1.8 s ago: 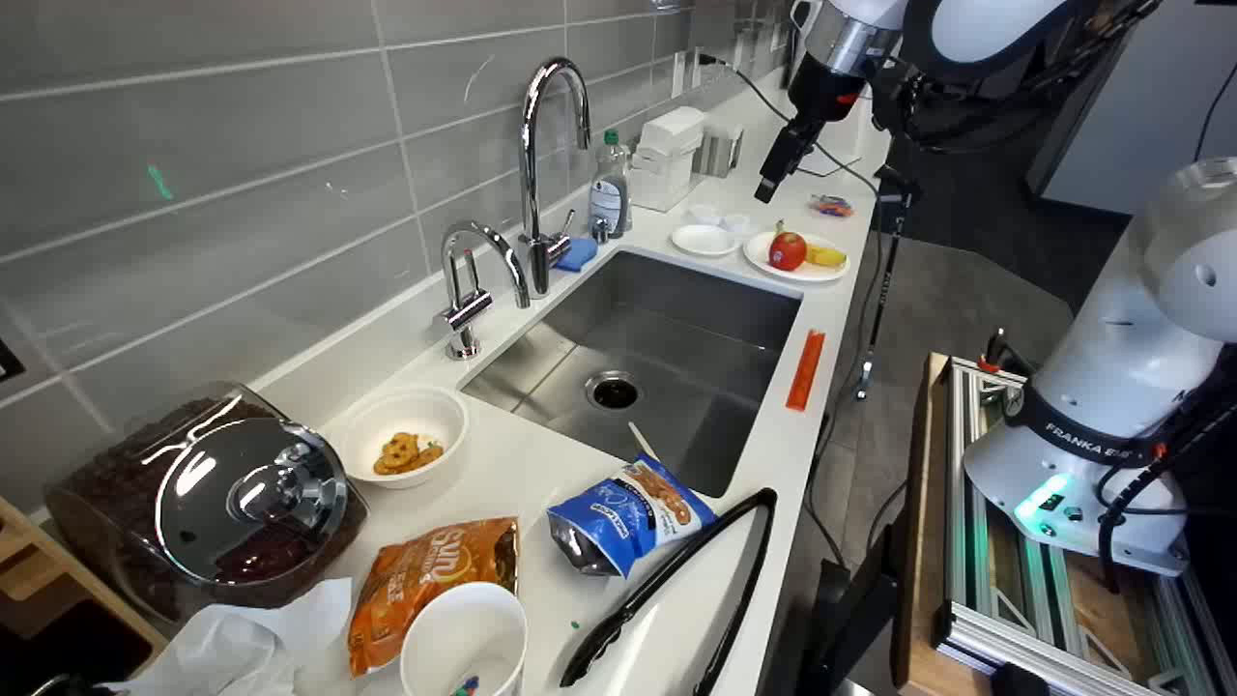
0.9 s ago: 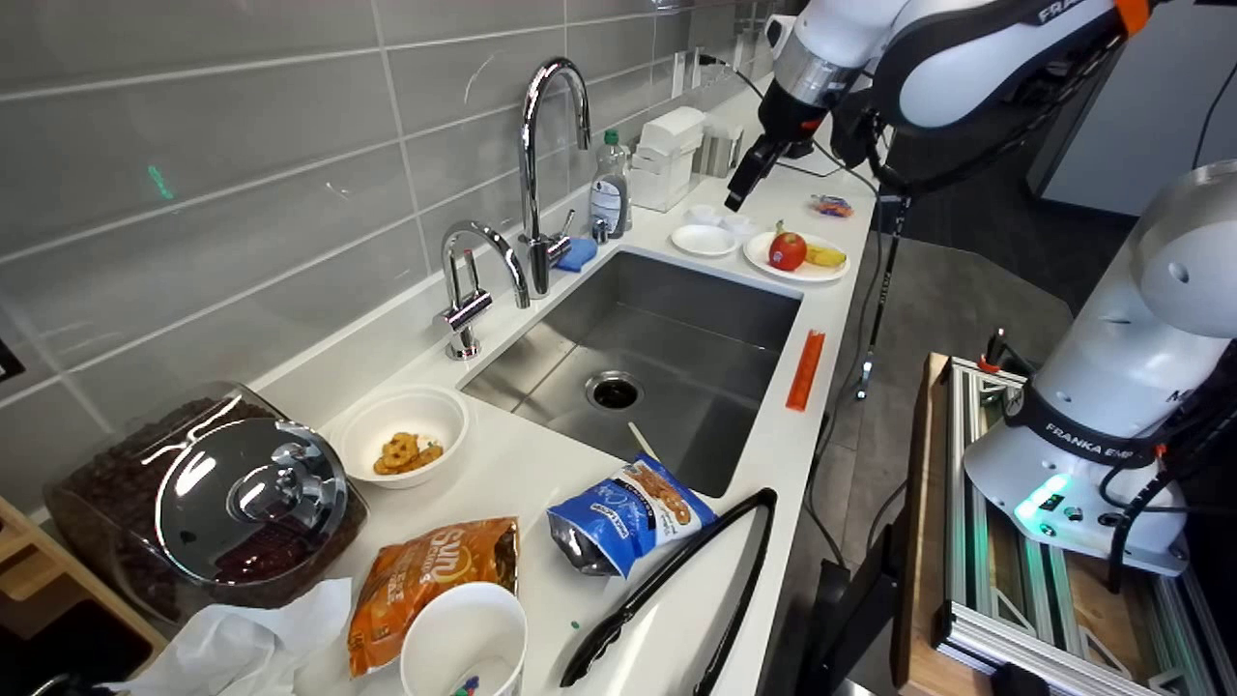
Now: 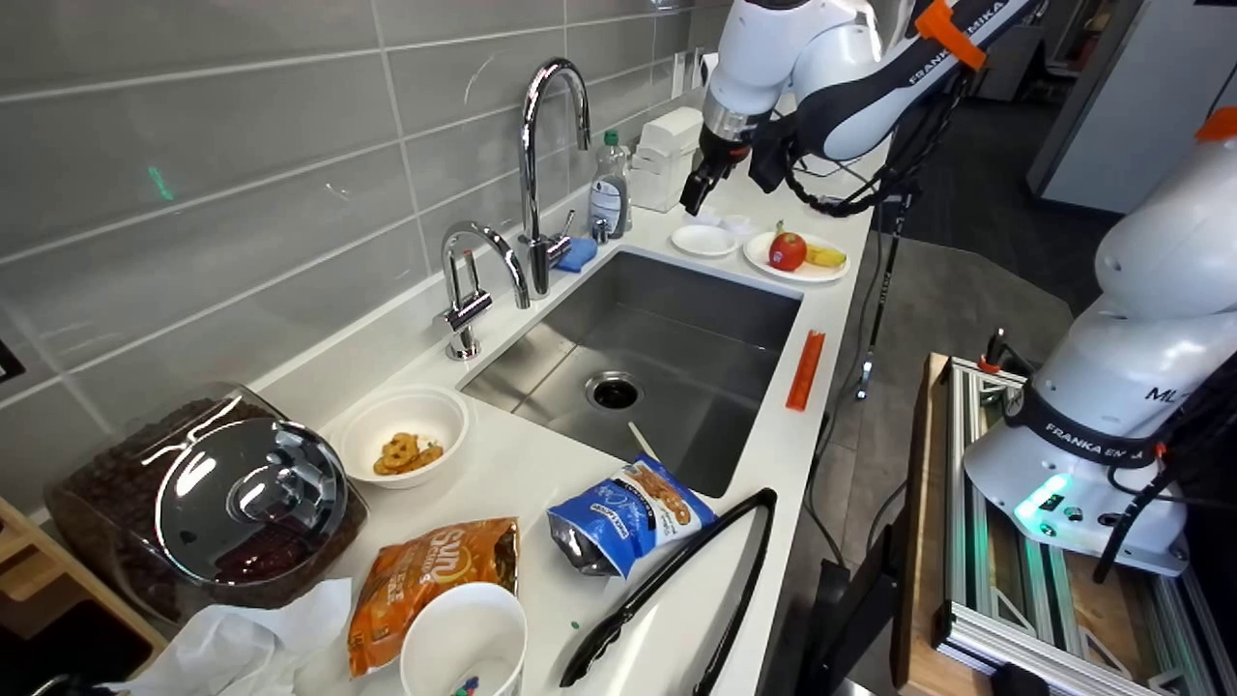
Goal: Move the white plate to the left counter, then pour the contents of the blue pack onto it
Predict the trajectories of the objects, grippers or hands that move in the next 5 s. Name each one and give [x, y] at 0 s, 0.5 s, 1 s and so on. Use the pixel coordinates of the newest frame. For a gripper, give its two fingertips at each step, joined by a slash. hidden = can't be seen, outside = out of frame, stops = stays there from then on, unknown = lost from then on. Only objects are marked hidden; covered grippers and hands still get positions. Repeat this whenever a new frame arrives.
gripper: [719, 175]/[692, 210] [730, 165]/[699, 202] [731, 177]/[703, 213] [724, 195]/[699, 229] [721, 206]/[697, 240] [713, 218]/[690, 251] [708, 223]/[686, 254] [701, 234]/[691, 248] [698, 250]/[698, 250] [697, 251]/[697, 251] [690, 228]/[679, 242]

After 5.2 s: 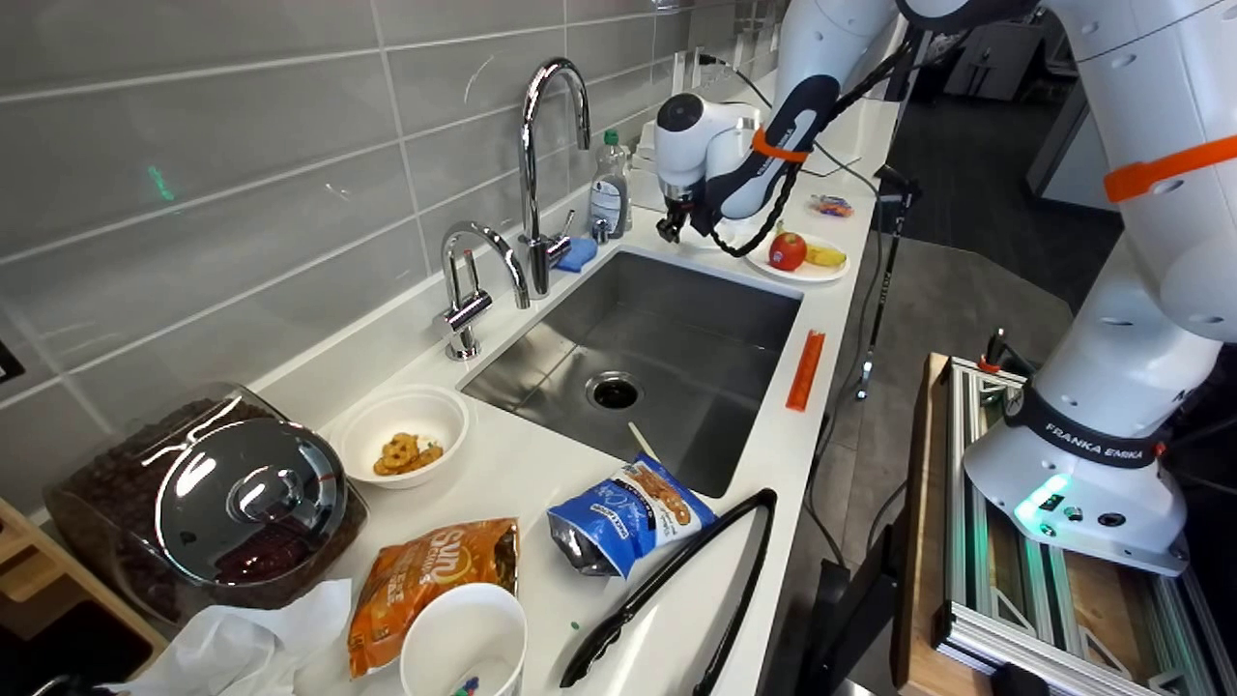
small white plate: [703, 240] [703, 240] [703, 240] [703, 240] [705, 235] [701, 231] [698, 252] [681, 285] [643, 333] [613, 382] [585, 413]
gripper: [692, 218]/[675, 238] [705, 212]/[679, 240] [706, 219]/[681, 244] [700, 233]/[687, 245] [693, 239]/[692, 241] [686, 233]/[686, 234] [693, 257]/[692, 258] [680, 292]/[680, 293] [651, 345]/[651, 346] [632, 405]/[633, 406] [605, 445]/[606, 447]

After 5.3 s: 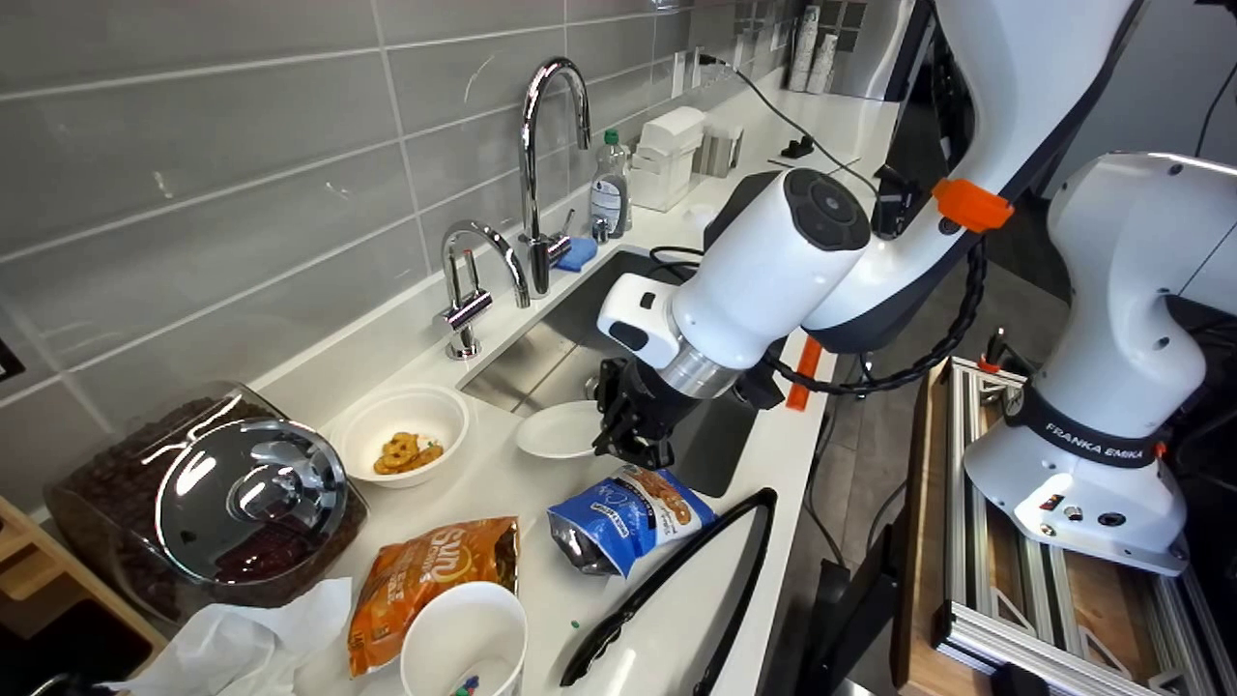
small white plate: [570, 429] [569, 433] [559, 456] [534, 486] [529, 491] [523, 496] stops
blue pretzel pack: [626, 516] [626, 516] [626, 522] [627, 540] stops
gripper: [599, 450]/[600, 452] [601, 452]/[602, 454] [593, 476]/[594, 478] [570, 517]/[571, 519] [557, 532]/[563, 540] [516, 489]/[547, 538] [493, 409]/[528, 480] [581, 385]/[618, 447] [665, 424]/[716, 478] [670, 463]/[732, 518] [656, 493]/[725, 548]

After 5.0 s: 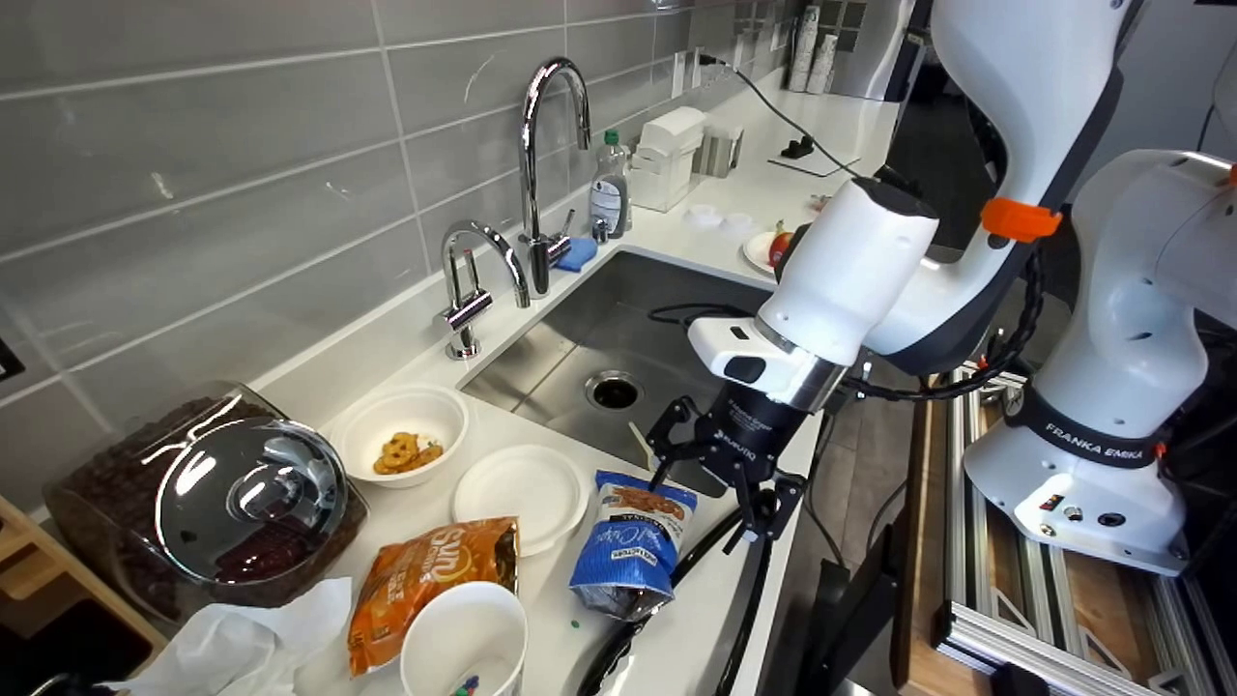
blue pretzel pack: [632, 545] [631, 545] [620, 537] [617, 535] [615, 534] [615, 534] [615, 534] [609, 532] [601, 529] [597, 527] [595, 505]
gripper: [656, 493]/[725, 548] [630, 499]/[699, 554] [621, 513]/[655, 541] [633, 520]/[633, 520] [627, 510]/[632, 514] [616, 504]/[660, 542] [604, 481]/[668, 539] [605, 506]/[645, 542] [620, 523]/[622, 525] [620, 517]/[620, 518] [616, 479]/[616, 480]

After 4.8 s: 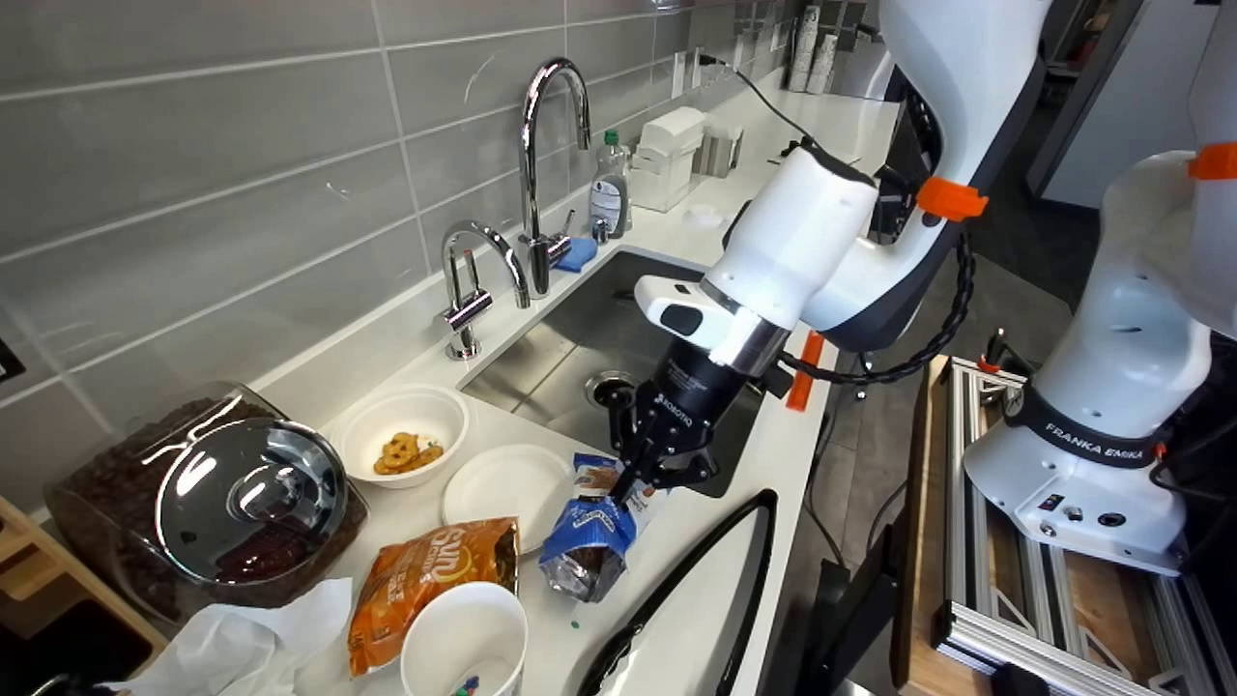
blue pretzel pack: [597, 526] [579, 447] [568, 375] [579, 369] [586, 392] [580, 386] [560, 383] [549, 377] [537, 371] [523, 367] [514, 366]
gripper: [618, 500]/[618, 501] [603, 431]/[604, 432] [580, 334]/[580, 335] [605, 353]/[605, 354] [602, 375]/[603, 376] [598, 372]/[598, 373] [577, 377]/[578, 378] [558, 382]/[559, 383] [543, 374]/[543, 375] [530, 380]/[530, 381] [519, 382]/[520, 382]

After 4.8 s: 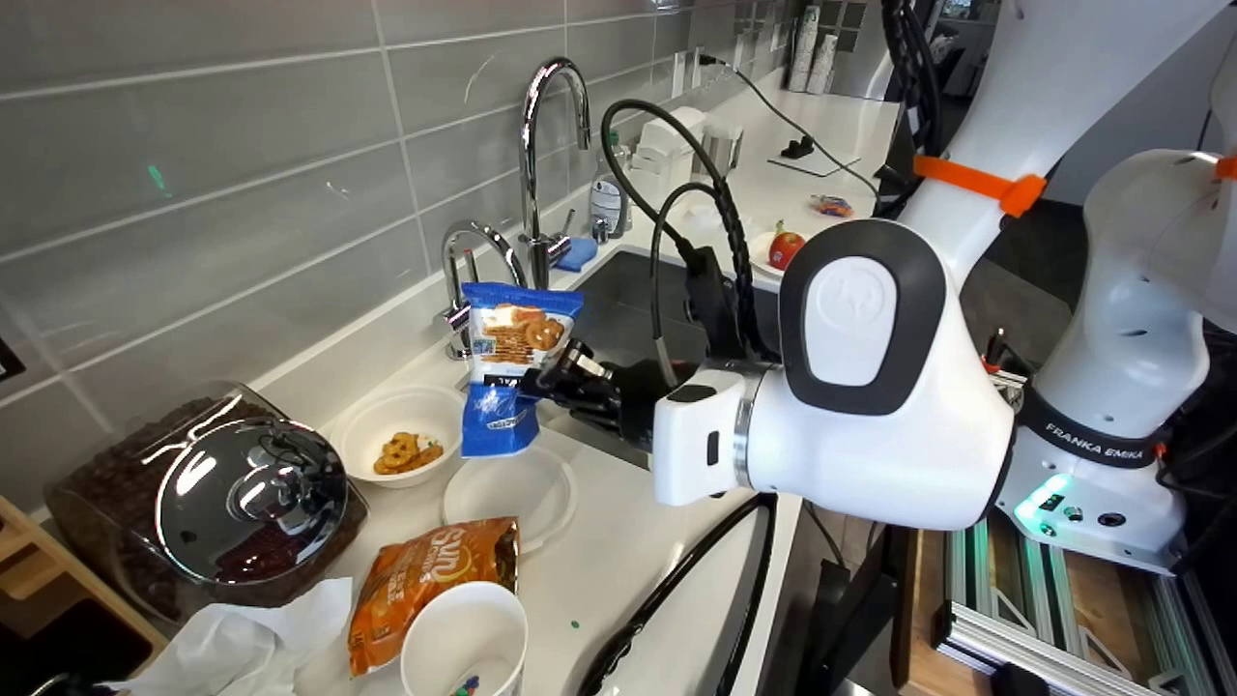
blue pretzel pack: [514, 367] [515, 363] [516, 359] [514, 357] [511, 356] [514, 356] [519, 356] [523, 356] [534, 344] [535, 357] [551, 360]
gripper: [522, 383]/[523, 383] [521, 378]/[521, 378] [530, 377]/[531, 377] [531, 379]/[532, 380] [528, 379]/[529, 380] [535, 383]/[535, 384] [541, 383]/[541, 383] [544, 386]/[544, 386] [546, 372]/[546, 372] [543, 380]/[543, 380] [552, 366]/[552, 366]

